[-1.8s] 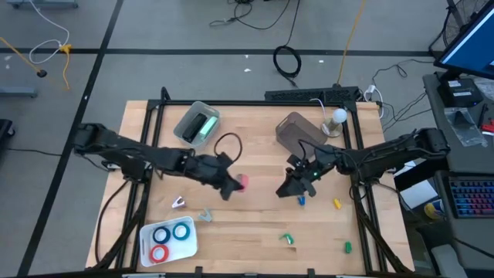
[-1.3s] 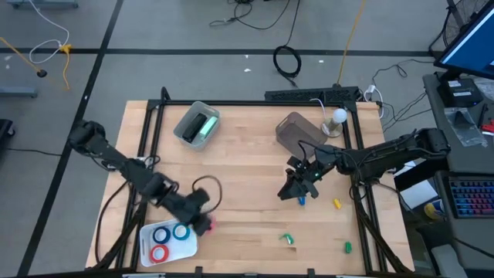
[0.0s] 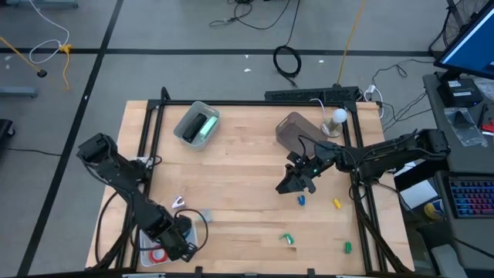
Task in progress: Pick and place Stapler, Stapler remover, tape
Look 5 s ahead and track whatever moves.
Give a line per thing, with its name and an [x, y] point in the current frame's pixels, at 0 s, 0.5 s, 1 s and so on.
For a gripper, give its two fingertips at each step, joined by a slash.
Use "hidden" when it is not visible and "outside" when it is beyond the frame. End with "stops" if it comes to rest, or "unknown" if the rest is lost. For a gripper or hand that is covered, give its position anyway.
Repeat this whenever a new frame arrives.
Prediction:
robot's left gripper: [179, 252]/[180, 253] [178, 252]/[180, 253] [178, 251]/[181, 253] [181, 249]/[185, 252] [182, 248]/[190, 253] [191, 235]/[196, 238] [214, 212]/[217, 216] [221, 196]/[224, 200] [224, 176]/[225, 181] [228, 172]/[230, 176] [216, 169]/[217, 173]
robot's right gripper: [278, 192]/[276, 190] [278, 192]/[276, 190] [278, 192]/[276, 190] [278, 192]/[276, 190] [278, 192]/[276, 190] [278, 192]/[276, 190] [287, 197]/[284, 195] [306, 182]/[303, 180] [312, 184]/[310, 182] [316, 179]/[315, 176] [322, 193]/[325, 190]

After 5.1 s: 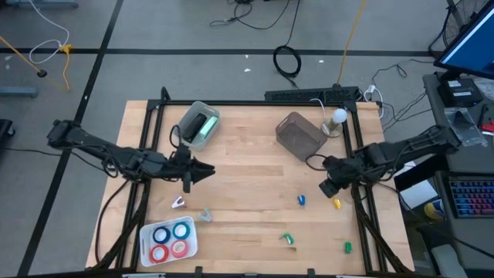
yellow mini stapler: [337, 204] [337, 204] [337, 204] [337, 204] [337, 204] [337, 204] [336, 204] [333, 205] [323, 205] [299, 195] [284, 176]
robot's left gripper: [215, 168]/[215, 172] [214, 165]/[215, 169] [214, 164]/[215, 168] [214, 164]/[215, 168] [214, 164]/[215, 168] [214, 164]/[215, 168] [214, 164]/[215, 168] [214, 164]/[215, 168] [214, 159]/[215, 163] [214, 154]/[215, 157] [231, 160]/[230, 163]
robot's right gripper: [324, 193]/[328, 190] [334, 193]/[339, 191] [330, 194]/[335, 193] [336, 201]/[343, 200] [341, 204]/[348, 204] [336, 204]/[343, 204] [333, 205]/[340, 206] [335, 206]/[339, 206] [323, 210]/[326, 210] [298, 199]/[299, 199] [282, 177]/[283, 177]

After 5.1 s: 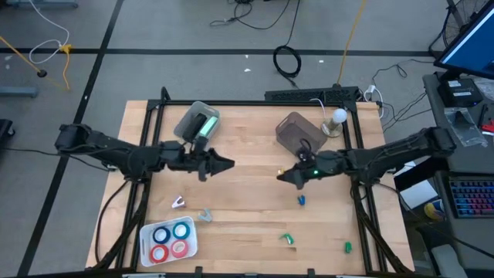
yellow mini stapler: [281, 173] [272, 172] [264, 171] [262, 168] [258, 166] [257, 165] [256, 164] [256, 164] [256, 165] [253, 161] hidden
robot's left gripper: [234, 162]/[234, 165] [251, 168]/[250, 171] [258, 167]/[257, 172] [260, 163]/[258, 170] [260, 163]/[258, 169] [259, 162]/[258, 168] [259, 163]/[258, 166] [258, 164]/[258, 165] [258, 163]/[258, 165] [258, 159]/[258, 160] [231, 138]/[232, 139]
robot's right gripper: [278, 177]/[279, 176] [262, 178]/[263, 176] [261, 177]/[261, 174] [259, 174]/[260, 172] [253, 173]/[253, 171] [252, 170]/[252, 168] [252, 170]/[252, 168] [253, 173]/[253, 171] [254, 176]/[254, 173] [255, 180]/[255, 176] [260, 190]/[260, 186]

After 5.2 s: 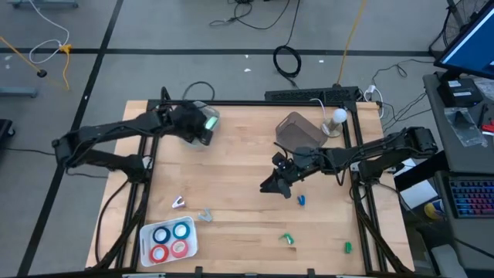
robot's left gripper: [208, 132]/[210, 133] [193, 130]/[196, 131] [195, 136]/[198, 138] [195, 138]/[198, 140] [194, 138]/[201, 142] [201, 128]/[207, 131] [209, 130]/[211, 135] stops
robot's right gripper: [260, 191]/[261, 187] [260, 190]/[261, 186] [259, 188]/[260, 185] [259, 188]/[259, 185] [259, 188]/[259, 185] [263, 195]/[263, 191] [302, 208]/[305, 205] [301, 199]/[307, 197] [303, 201]/[309, 199] [300, 203]/[306, 203] [297, 202]/[303, 202]

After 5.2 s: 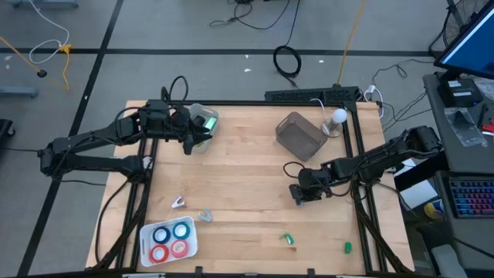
blue mini stapler: [301, 200] [300, 200] [301, 201] [302, 201] [293, 193] [277, 179] [275, 173] [276, 171] [276, 170] [275, 167] [271, 164]
robot's left gripper: [209, 130]/[212, 135] [210, 130]/[212, 135] [210, 130]/[212, 135] [210, 130]/[212, 135] [215, 138]/[217, 143] [246, 157]/[245, 161] [261, 166]/[258, 169] [265, 164]/[263, 166] [271, 160]/[270, 165] stops
robot's right gripper: [297, 201]/[303, 201] [301, 200]/[307, 200] [304, 200]/[307, 199] [305, 200]/[307, 199] [297, 193]/[298, 193] [279, 178]/[279, 178] [277, 173]/[277, 173] [278, 171]/[278, 171] [278, 170]/[278, 170] [278, 168]/[277, 168] [272, 165]/[272, 165]

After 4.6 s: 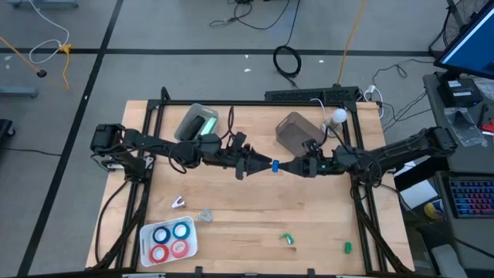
robot's left gripper: [272, 160]/[271, 165] [271, 159]/[271, 165] [272, 158]/[271, 163] [272, 159]/[271, 162] [272, 159]/[271, 162] [270, 157]/[270, 159] [233, 146]/[236, 148] [198, 128]/[202, 131] [194, 135]/[197, 137] [194, 137]/[197, 140] [193, 137]/[200, 142]
robot's right gripper: [277, 166]/[277, 166] [271, 164]/[271, 164] [271, 164]/[270, 164] [271, 163]/[270, 164] [271, 166]/[270, 166] [276, 175]/[275, 174] [279, 185]/[277, 184] [278, 181]/[276, 180] stops

